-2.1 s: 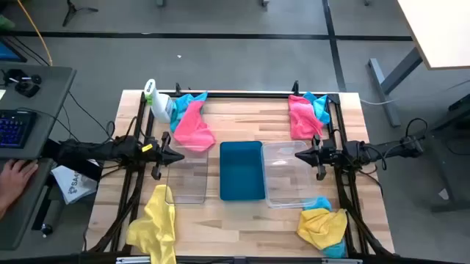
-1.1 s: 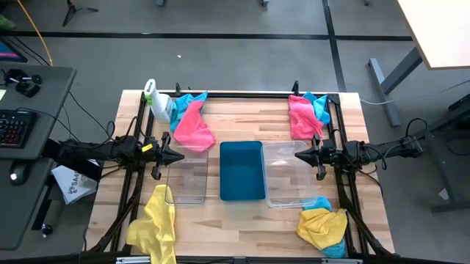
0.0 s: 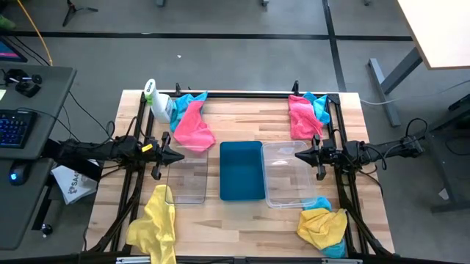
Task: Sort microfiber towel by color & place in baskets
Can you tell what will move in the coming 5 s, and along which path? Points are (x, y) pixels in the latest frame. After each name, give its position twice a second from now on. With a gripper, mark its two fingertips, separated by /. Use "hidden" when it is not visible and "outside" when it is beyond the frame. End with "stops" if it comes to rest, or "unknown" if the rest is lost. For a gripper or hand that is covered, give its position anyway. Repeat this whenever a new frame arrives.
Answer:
robot's right gripper: (295, 155)/(295, 155) (295, 155)/(295, 155) (295, 155)/(295, 155) (295, 155)/(295, 155) (295, 155)/(295, 155) (295, 155)/(295, 155) (295, 155)/(295, 155) (297, 147)/(297, 147) (323, 102)/(323, 102) (303, 110)/(311, 109) (293, 127)/(305, 126)

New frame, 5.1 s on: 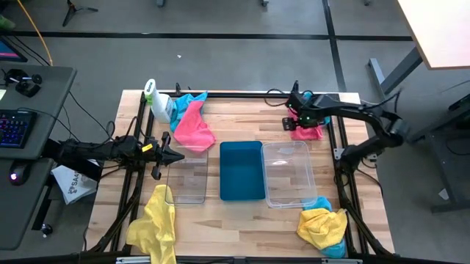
pink microfiber towel: (305, 120) (300, 112) (309, 120) (342, 152) (283, 138) (296, 158) (291, 175) (284, 181) stops
robot's right gripper: (292, 128)/(304, 127) (293, 130)/(293, 130) (300, 98)/(300, 98) (332, 111)/(332, 111) (315, 128)/(315, 128) (301, 138)/(301, 138) (294, 172)/(294, 171) (294, 176)/(294, 168) (305, 191)/(304, 182) (277, 174)/(277, 162) (238, 146)/(236, 133)

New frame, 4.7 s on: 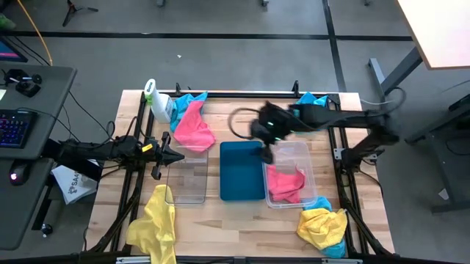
pink microfiber towel: (194, 129) (194, 129) (194, 129) (202, 124) (223, 113) (244, 101) (290, 144) (286, 149) (290, 175) (287, 182) (285, 184)
robot's right gripper: (248, 153)/(248, 140) (227, 131)/(230, 120) (207, 133)/(215, 127) (206, 140)/(214, 134) (202, 116)/(202, 116) (241, 86)/(241, 86) (307, 109)/(307, 109) (299, 140)/(299, 140) (308, 157)/(308, 157) (297, 173)/(297, 173) (296, 181)/(298, 174)

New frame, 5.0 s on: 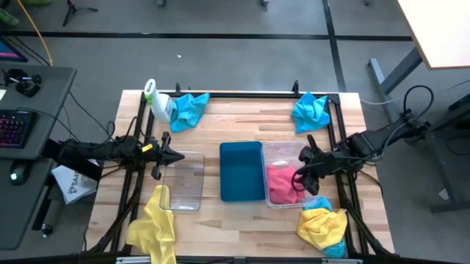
blue microfiber towel: (311, 112) (311, 112) (311, 112) (309, 113) (306, 113) (288, 106) (256, 117) (249, 144) (235, 158) (244, 164) (245, 167)
robot's right gripper: (296, 181)/(298, 174) (299, 131)/(311, 124) (307, 110)/(320, 113) (302, 112)/(314, 116) (307, 119)/(310, 119) (291, 97)/(291, 97) (262, 123)/(262, 123) (252, 144)/(252, 144) (241, 157)/(241, 157) (254, 162)/(254, 162) (247, 162)/(247, 162)

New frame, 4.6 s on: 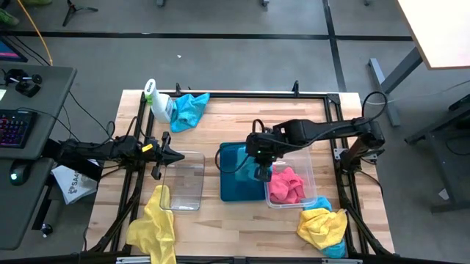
blue microfiber towel: (248, 164) (244, 168) (240, 172) (240, 175) stops
robot's left gripper: (184, 157)/(184, 157) (184, 157)/(184, 157) (184, 157)/(184, 157) (184, 157)/(184, 157) (184, 157)/(184, 157) (184, 157)/(184, 157) (184, 157)/(184, 157) (184, 157)/(184, 157) (173, 135)/(173, 135) (205, 127)/(206, 128) (193, 108)/(199, 115)
robot's right gripper: (256, 161)/(256, 161) (247, 163)/(247, 163) (240, 165)/(240, 164) (249, 173)/(250, 157) (223, 144)/(232, 132) (196, 117)/(207, 120) (195, 115)/(205, 120) (222, 126)/(230, 119) (281, 148)/(285, 146) (289, 138)/(295, 136) (289, 140)/(297, 133)

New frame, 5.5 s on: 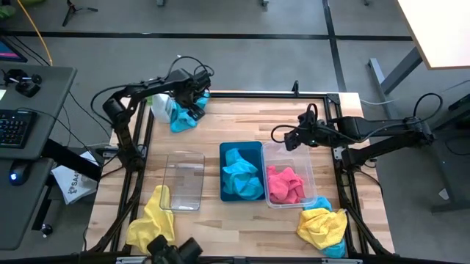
blue microfiber towel: (187, 111) (188, 112) (195, 110) (220, 93) (237, 132) (240, 166) (243, 175) stops
robot's left gripper: (184, 108)/(190, 114) (182, 110)/(187, 117) (194, 110)/(195, 111) (217, 96)/(217, 96) (240, 140)/(240, 140) (234, 163)/(234, 163) (240, 174)/(240, 174) (244, 166)/(243, 172) (242, 157)/(238, 169) (232, 123)/(234, 136) (223, 129)/(226, 138)
robot's right gripper: (285, 134)/(294, 131) (284, 134)/(293, 131) (284, 135)/(293, 131) (284, 135)/(293, 130) (284, 137)/(292, 131) (284, 137)/(292, 131) (285, 134)/(292, 129) (285, 134)/(292, 128) (284, 134)/(292, 129) (293, 135)/(300, 131) (323, 162)/(331, 159)

